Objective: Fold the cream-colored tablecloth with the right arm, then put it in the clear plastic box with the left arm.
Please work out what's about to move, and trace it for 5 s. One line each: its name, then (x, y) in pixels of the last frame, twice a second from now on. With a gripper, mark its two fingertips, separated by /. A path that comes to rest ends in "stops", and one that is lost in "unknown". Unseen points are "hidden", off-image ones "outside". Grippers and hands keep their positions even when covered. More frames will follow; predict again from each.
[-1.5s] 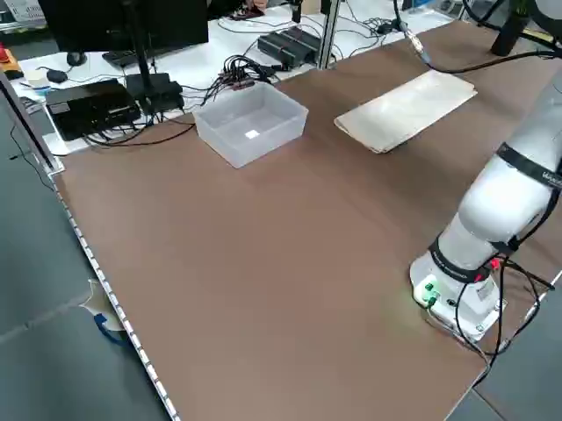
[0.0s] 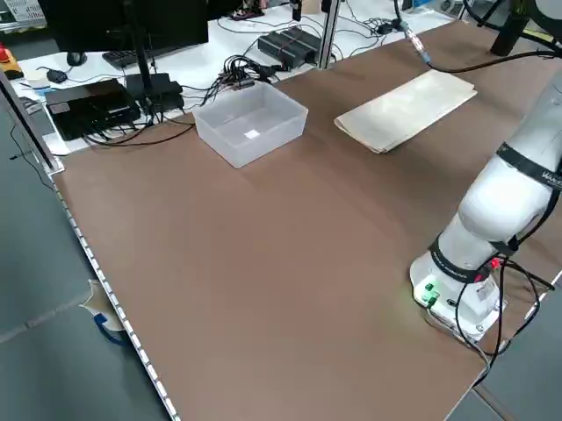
robot's left gripper: (325, 10)/(299, 17) (324, 10)/(298, 18) (324, 10)/(298, 18) (325, 11)/(298, 19) (324, 13)/(297, 21) (329, 11)/(302, 18) (334, 17)/(307, 24) (338, 17)/(310, 23) stops
robot's right gripper: outside outside outside/(485, 2) (483, 22)/(475, 23) (472, 41)/(464, 40) (466, 51)/(457, 50) (460, 63)/(451, 62) (458, 75)/(449, 74) (457, 76)/(448, 75) (456, 80)/(447, 80) (455, 83)/(446, 83)

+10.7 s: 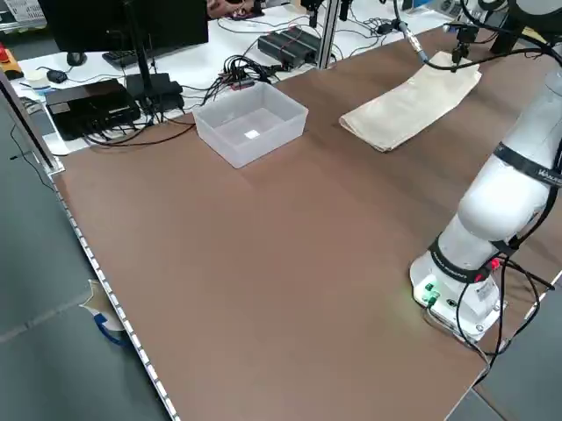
cream-colored tablecloth: (413, 103) (420, 97) (428, 91) (432, 87) (434, 85) (436, 82) (435, 81) (434, 80) (431, 82) (426, 87) (423, 89)
robot's left gripper: (342, 19)/(315, 25) (342, 19)/(315, 25) (342, 18)/(315, 24) (340, 14)/(312, 20) (339, 11)/(312, 17) (336, 10)/(309, 16) (328, 9)/(301, 15) (325, 7)/(298, 14) stops
robot's right gripper: (453, 72)/(452, 72) (461, 60)/(460, 60) (468, 51)/(467, 51) (479, 36)/(478, 36) (480, 28)/(478, 28) (478, 30)/(477, 31) (477, 30)/(475, 30) (476, 20)/(475, 20) (476, 23)/(474, 24) (462, 39)/(460, 39) (458, 45)/(456, 46)

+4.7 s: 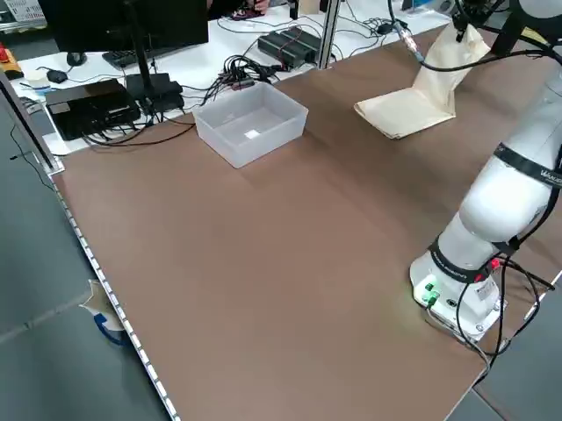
cream-colored tablecloth: (424, 89) (422, 90) (419, 92) (417, 95) (415, 97) (412, 99) (410, 101) (409, 102) (410, 102) (409, 102) (407, 106)
robot's right gripper: (460, 41)/(458, 41) (457, 50)/(455, 51) (452, 59)/(451, 59) (447, 66)/(445, 67) (440, 77)/(439, 77) (433, 73)/(431, 74) (428, 73)/(426, 73) (427, 77)/(425, 77) (429, 78)/(426, 79) (430, 78)/(425, 79) (435, 76)/(421, 78)

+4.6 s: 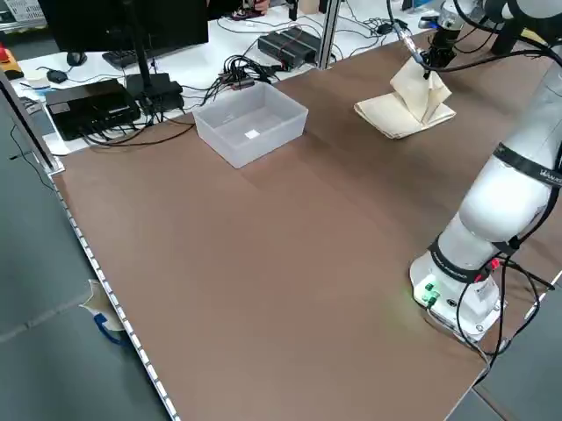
robot's left gripper: (322, 10)/(295, 16) (322, 9)/(294, 16) (323, 9)/(295, 16) (327, 12)/(300, 19) (347, 24)/(321, 36) (359, 41)/(335, 54) (365, 55)/(343, 68) (360, 73)/(340, 87) (363, 88)/(345, 101) (364, 91)/(348, 105) (374, 101)/(360, 116)
robot's right gripper: (431, 78)/(424, 79) (437, 75)/(420, 77) (440, 75)/(419, 77) (448, 59)/(427, 63) (462, 15)/(443, 19) outside/(452, 4) outside outside outside stops

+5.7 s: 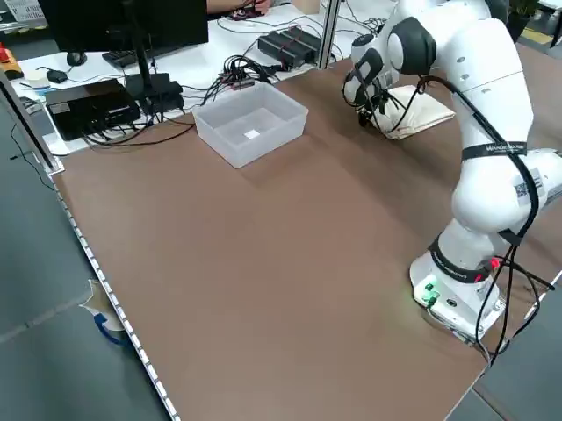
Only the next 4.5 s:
cream-colored tablecloth: (405, 111) (406, 111) (399, 114) (393, 116) (390, 114) (389, 110) (390, 107) (395, 106) (399, 104) (402, 105)
robot's left gripper: (381, 113)/(370, 126) (377, 116)/(375, 119) (375, 112)/(375, 113) (367, 107)/(366, 107) (367, 93)/(366, 94) (376, 92)/(375, 92) (389, 85)/(388, 86) (397, 92)/(397, 93) (399, 83)/(398, 83) (405, 89)/(404, 89)

